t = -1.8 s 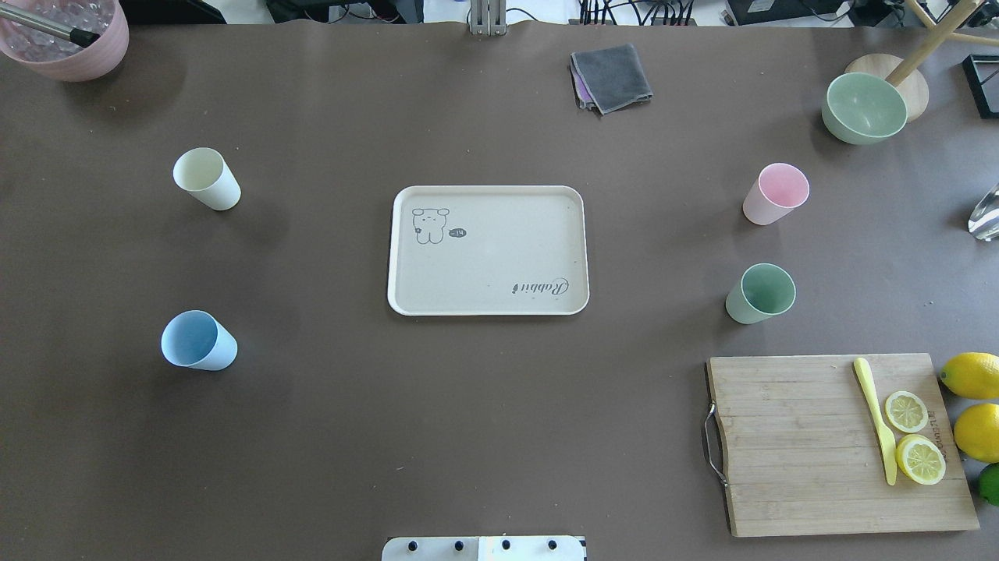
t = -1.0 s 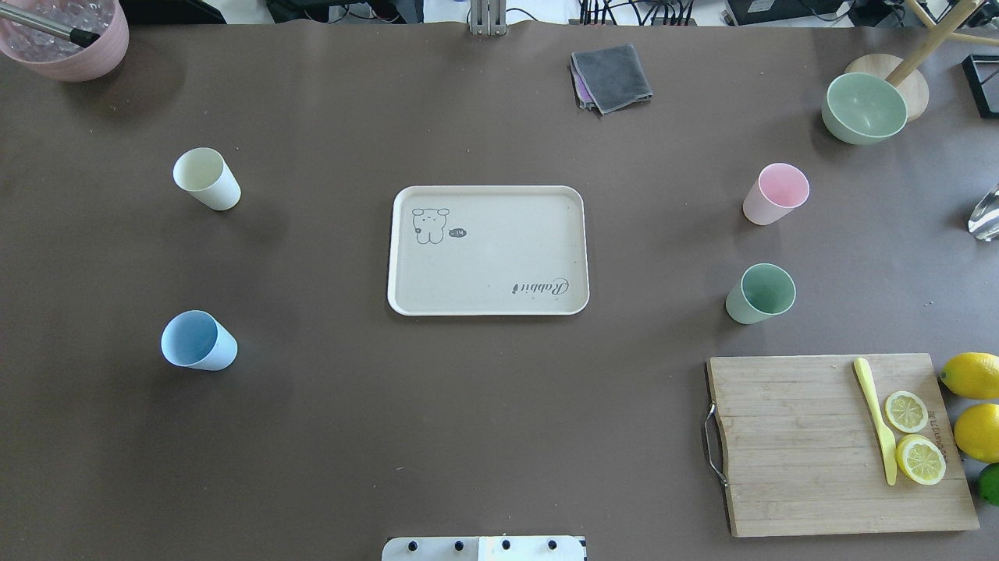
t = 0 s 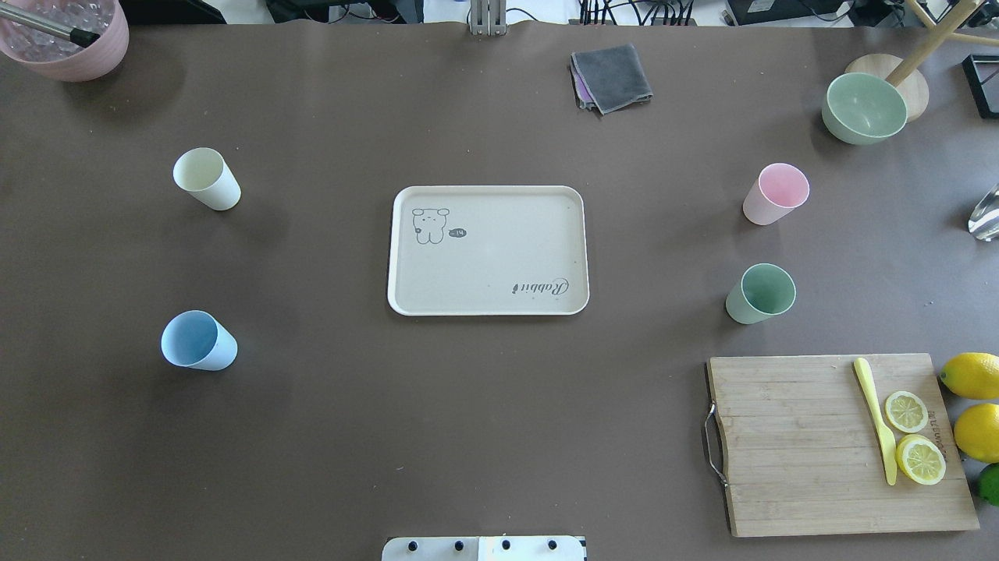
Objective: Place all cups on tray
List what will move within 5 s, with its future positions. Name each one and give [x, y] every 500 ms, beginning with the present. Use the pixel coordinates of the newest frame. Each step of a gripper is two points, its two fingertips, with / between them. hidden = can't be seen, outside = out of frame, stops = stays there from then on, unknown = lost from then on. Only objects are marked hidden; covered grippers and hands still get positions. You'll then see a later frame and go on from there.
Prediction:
green cup: [762, 293] [762, 293] [762, 293] [762, 293] [762, 293] [762, 293] [762, 293] [762, 293] [756, 284] [734, 252] [710, 227]
robot's left gripper: outside outside outside outside/[36, 172] [56, 225]/[112, 222] [103, 277]/[158, 274] [105, 283]/[160, 281] [106, 284]/[161, 282] [109, 288]/[164, 287] [121, 315]/[175, 316] [145, 346]/[193, 347]
robot's right gripper: outside outside [975, 186]/outside [893, 191]/[951, 198] [828, 212]/[888, 219] [795, 240]/[854, 245] [753, 281]/[811, 284] [755, 294]/[810, 295] [758, 288]/[776, 289] [757, 248]/[758, 248] [732, 221]/[734, 222]

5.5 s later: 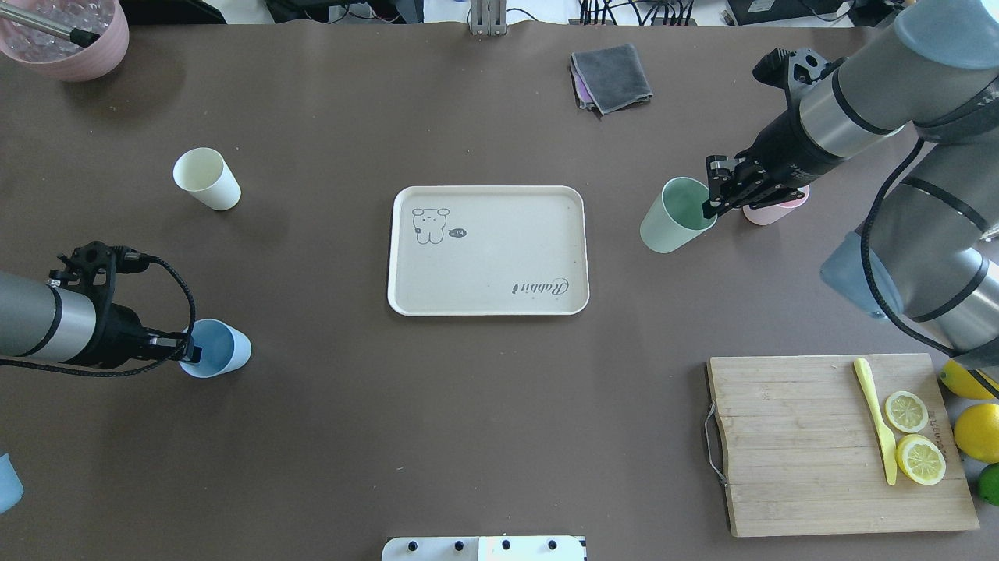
green cup: [677, 214] [630, 227] [583, 240] [549, 252] stops
blue cup: [214, 347] [259, 322] [321, 288] [380, 270] [424, 277] [428, 267] stops
robot's left gripper: [187, 353]/[202, 354] [212, 313]/[214, 313] [307, 268]/[309, 268] [358, 278]/[360, 278] [402, 288]/[404, 287] [409, 273]/[411, 273] [404, 272]/[406, 271] [397, 274]/[420, 269] [358, 261]/[420, 252] [280, 195]/[345, 196] [145, 149]/[209, 165]
robot's right gripper: [702, 216]/[704, 216] [638, 238]/[640, 239] [587, 245]/[588, 245] [564, 246]/[578, 248] [569, 199]/[626, 211] [683, 148]/[744, 159] [783, 124]/[845, 131] [796, 151]/[857, 157] [795, 189]/[853, 193] [785, 188]/[842, 192] [785, 188]/[829, 192]

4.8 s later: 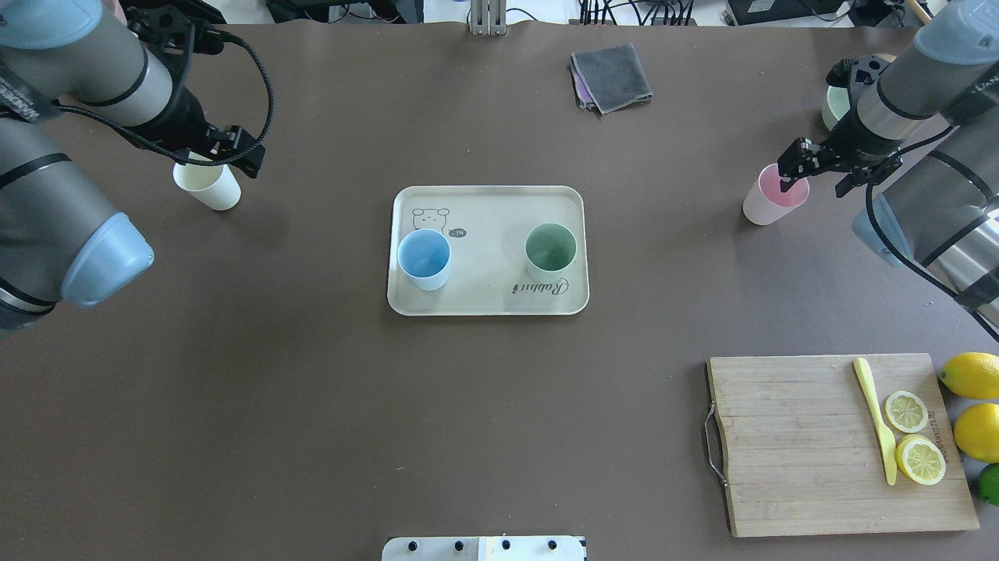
pink cup: [776, 193] [767, 193] [743, 163] [699, 139] [655, 140] [635, 142] [614, 145] [592, 155] [566, 178] [545, 198] [545, 196]
cream cup: [206, 178] [206, 178] [206, 178] [206, 178] [211, 174] [223, 165] [236, 157] [263, 150] [317, 146] [368, 149] [402, 184]
robot's left gripper: [188, 159]/[252, 172] [74, 137]/[138, 156] [40, 132]/[105, 151] [75, 134]/[134, 148] [130, 156]/[185, 166] [151, 166]/[199, 174] [195, 179]/[201, 180] [252, 138]/[253, 138] [311, 136]/[312, 136] [347, 155]/[349, 155] [387, 194]/[388, 194]
robot's right gripper: [784, 187]/[837, 191] [781, 200]/[799, 200] [763, 170]/[764, 170] [721, 143]/[723, 143] [663, 150]/[665, 150] [638, 152]/[640, 152] [628, 152]/[630, 152] [607, 168]/[609, 168] [578, 197]/[580, 197] [564, 206]/[567, 206] [552, 165]/[597, 173]

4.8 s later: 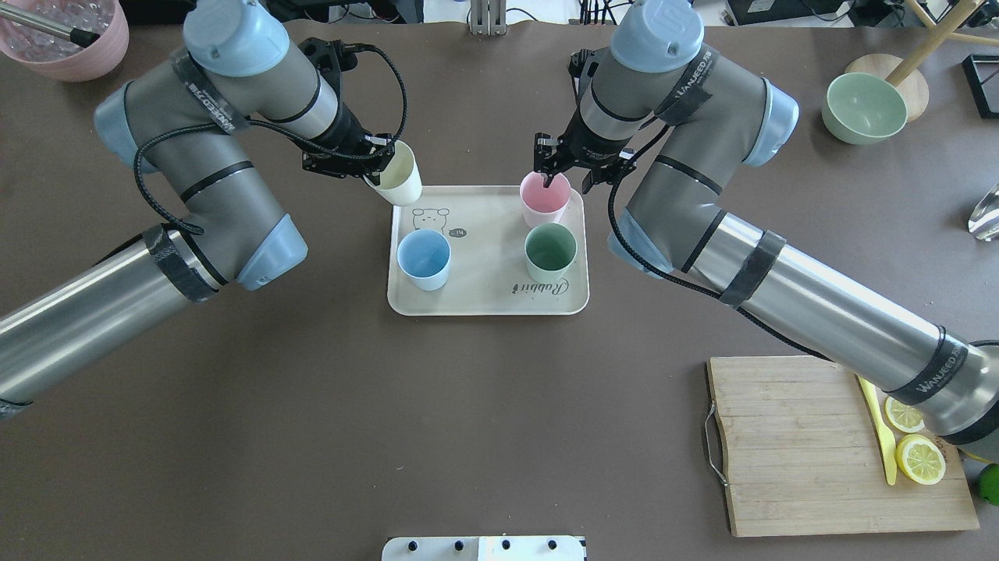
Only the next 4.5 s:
cream cup: [393, 173] [420, 207] stops
robot's left gripper: [373, 180]/[375, 180] [403, 214]/[405, 214] [388, 205]/[417, 203] [303, 131]/[360, 132] [112, 50]/[174, 63] outside/[13, 79] outside outside outside outside
robot's right gripper: [549, 185]/[582, 190] [575, 138]/[631, 150] [613, 124]/[668, 133] [676, 108]/[732, 112] [814, 119]/[872, 113] [957, 145]/outside outside outside stops

